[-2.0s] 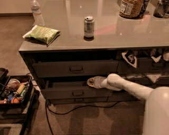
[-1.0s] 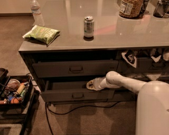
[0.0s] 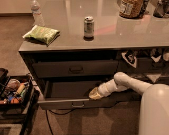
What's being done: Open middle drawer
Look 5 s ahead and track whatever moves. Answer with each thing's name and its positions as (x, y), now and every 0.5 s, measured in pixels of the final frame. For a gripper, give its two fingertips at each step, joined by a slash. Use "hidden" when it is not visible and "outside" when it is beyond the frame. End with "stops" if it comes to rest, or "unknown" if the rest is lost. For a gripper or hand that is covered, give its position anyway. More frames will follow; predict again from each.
dark gray drawer with metal handle: (77, 94) (77, 96) (77, 97) (77, 97) (77, 97) (77, 97) (77, 97) (77, 97) (77, 99) (77, 102) (77, 103)
robot gripper: (89, 95)/(90, 97) (90, 102)/(91, 104) (91, 104)/(92, 105) (92, 93)/(93, 95) (93, 88)/(94, 90) (95, 88)/(95, 90) (97, 93)/(98, 94) (98, 96)/(99, 98) (97, 101)/(99, 103) (95, 107)/(97, 108) (93, 111)/(94, 113)

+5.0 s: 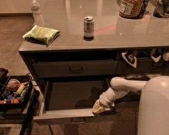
dark gray drawer with metal handle: (77, 103) (77, 103) (77, 103) (77, 103) (77, 105) (77, 107) (77, 109) (77, 111) stops
robot gripper: (93, 111)/(94, 113) (92, 111)/(94, 113) (94, 109)/(95, 111) (96, 107)/(97, 108) (95, 110)/(96, 111) (93, 116)/(94, 118) (90, 122)/(92, 124) (90, 123)/(92, 125) (91, 118)/(93, 120) (91, 108)/(92, 110) (91, 105)/(92, 106)

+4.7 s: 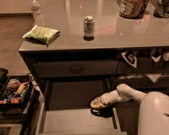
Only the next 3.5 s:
robot gripper: (91, 105)/(92, 107) (91, 104)/(92, 106) (92, 104)/(93, 106) (92, 104)/(93, 105) (92, 104)/(93, 105) (94, 99)/(96, 110) (96, 94)/(98, 123) (94, 98)/(95, 131)

